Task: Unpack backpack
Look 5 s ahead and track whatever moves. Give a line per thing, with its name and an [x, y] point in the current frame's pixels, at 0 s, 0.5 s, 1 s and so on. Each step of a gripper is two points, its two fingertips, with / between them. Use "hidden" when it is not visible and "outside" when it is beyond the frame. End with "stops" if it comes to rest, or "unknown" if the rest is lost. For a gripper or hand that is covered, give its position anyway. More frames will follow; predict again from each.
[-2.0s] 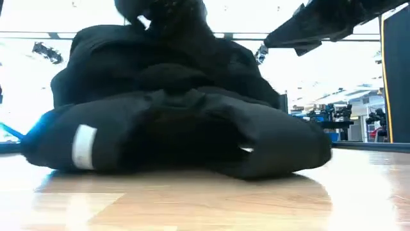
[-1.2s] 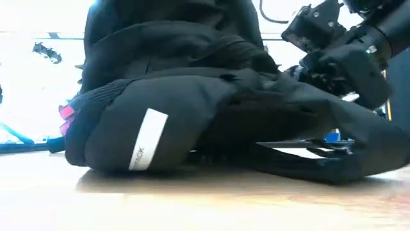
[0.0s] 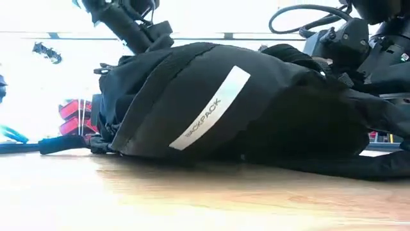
black backpack: [227, 112] [233, 102] [234, 99] [234, 99] [233, 99] [232, 99] [237, 99] [247, 99] [256, 99] [268, 103] [271, 113]
left gripper: [173, 80]/[178, 77] [172, 29]/[176, 26] outside outside outside outside outside outside outside outside outside
right gripper: [269, 112]/[272, 99] [269, 104]/[272, 91] [268, 103]/[271, 90] [266, 103]/[269, 90] [265, 103]/[268, 92] [263, 103]/[266, 94] [258, 91]/[261, 84] [251, 72]/[254, 66] [243, 53]/[246, 47] [267, 57]/[270, 52] [279, 85]/[282, 80]

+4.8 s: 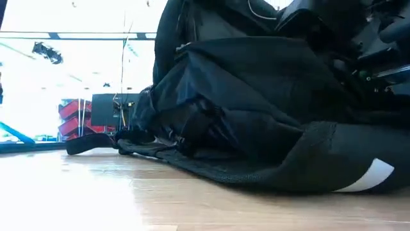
black backpack: [272, 109] [269, 119] [282, 125] [290, 120] [283, 111] [282, 114] [279, 113] [277, 110] [275, 108] stops
white cable: [259, 14] hidden hidden hidden hidden hidden hidden hidden [260, 8] [269, 7] [295, 5]
left gripper: outside [183, 60]/[187, 58] [173, 96]/[178, 93] [166, 111]/[172, 108] [165, 112]/[171, 109] [164, 113]/[169, 110] [162, 115]/[167, 112] [161, 116]/[167, 113] [159, 118]/[164, 115] stops
right gripper: [279, 80]/[282, 75] [279, 93]/[282, 88] [285, 90]/[288, 85] [293, 72]/[296, 67] [284, 82]/[287, 78] [282, 96]/[286, 93] [282, 84]/[286, 81] outside outside outside outside

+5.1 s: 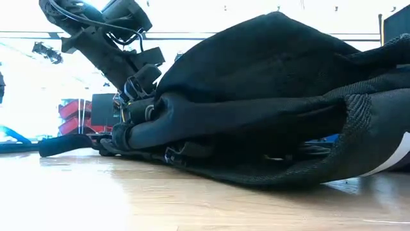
black backpack: [274, 108] [274, 108] [274, 108] [264, 102] [254, 96] [243, 90] [256, 103] [270, 104] [277, 107] [278, 113] [275, 114]
left gripper: [158, 119]/[163, 116] [158, 119]/[163, 116] [158, 119]/[163, 116] [155, 118]/[160, 115] [152, 118]/[158, 115] [150, 117]/[155, 114] [152, 117]/[158, 114] [158, 115]/[164, 111] [161, 113]/[173, 107] [161, 112]/[185, 101] [171, 102]/[189, 91]
right gripper: outside [275, 27]/[283, 31] [314, 93]/[324, 96] [302, 96]/[312, 99] [290, 99]/[300, 103] [279, 103]/[288, 106] [275, 103]/[285, 106] [273, 100]/[283, 104] [265, 97]/[274, 102] [252, 94]/[262, 100] [255, 97]/[263, 102]

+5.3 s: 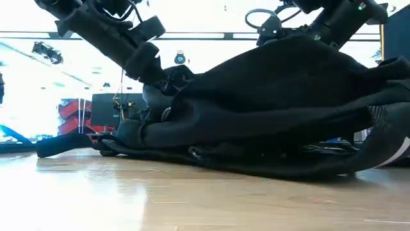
black backpack: [272, 114] [255, 113] [251, 112] [251, 112] [253, 115] [255, 118] [254, 118] [250, 117] [251, 118] [253, 118] [268, 114]
left gripper: [178, 95]/[191, 85] [186, 67]/[193, 61] [181, 33]/[187, 29] [182, 64]/[193, 55] [183, 90]/[200, 79] [183, 111]/[206, 98] [183, 107]/[207, 95] [184, 87]/[205, 77] [183, 103]/[200, 96] [181, 118]/[195, 112] [178, 113]/[190, 107]
right gripper: [259, 99]/[266, 104] [259, 101]/[266, 105] [259, 101]/[266, 105] [259, 101]/[266, 105] [261, 102]/[267, 106] [262, 103]/[268, 107] [267, 108]/[274, 112] [275, 116]/[282, 119] [275, 114]/[282, 118] [286, 113]/[292, 116] [297, 110]/[303, 114]

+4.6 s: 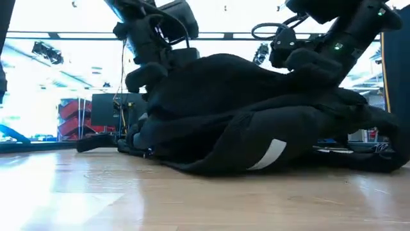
black backpack: [253, 118] [272, 113] [263, 110] [270, 108] [272, 108] [272, 108] [272, 108] [272, 108] [272, 107] [279, 110] [286, 110]
left gripper: [181, 121]/[193, 116] [177, 111]/[190, 105] [181, 114]/[193, 108] [195, 100]/[205, 94] [192, 80]/[201, 74] [187, 51]/[193, 47] [189, 41]/[193, 39] [187, 72]/[194, 68] [188, 98]/[200, 93] [196, 110]/[206, 106] [200, 116]/[207, 112]
right gripper: [288, 113]/[295, 116] [299, 110]/[305, 113] [286, 91]/[292, 94] [266, 71]/[273, 74] [263, 70]/[269, 73] [266, 71]/[272, 74] [269, 72]/[275, 75] [266, 72]/[273, 75] [274, 67]/[280, 70] [293, 77]/[299, 81] [315, 81]/[321, 85]

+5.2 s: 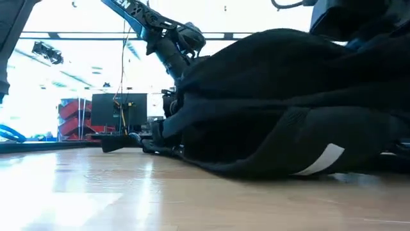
black backpack: [288, 109] [291, 112] [297, 105] [298, 103] [300, 103] [305, 103] [308, 103] [311, 104] stops
left gripper: [200, 117]/[206, 114] [187, 126]/[193, 124] [181, 129]/[188, 127] [181, 130]/[187, 127] [181, 130]/[187, 127] [181, 130]/[187, 127] [182, 130]/[188, 127] [184, 130]/[190, 127] stops
right gripper: [324, 80]/[330, 83] [337, 83]/[343, 86] [350, 86]/[356, 89] [352, 87]/[359, 90] [355, 87]/[361, 90] [359, 87]/[366, 90] [363, 87]/[369, 90] [365, 91]/[371, 94] [362, 95]/[369, 99] [357, 96]/[363, 99] [349, 96]/[356, 99]

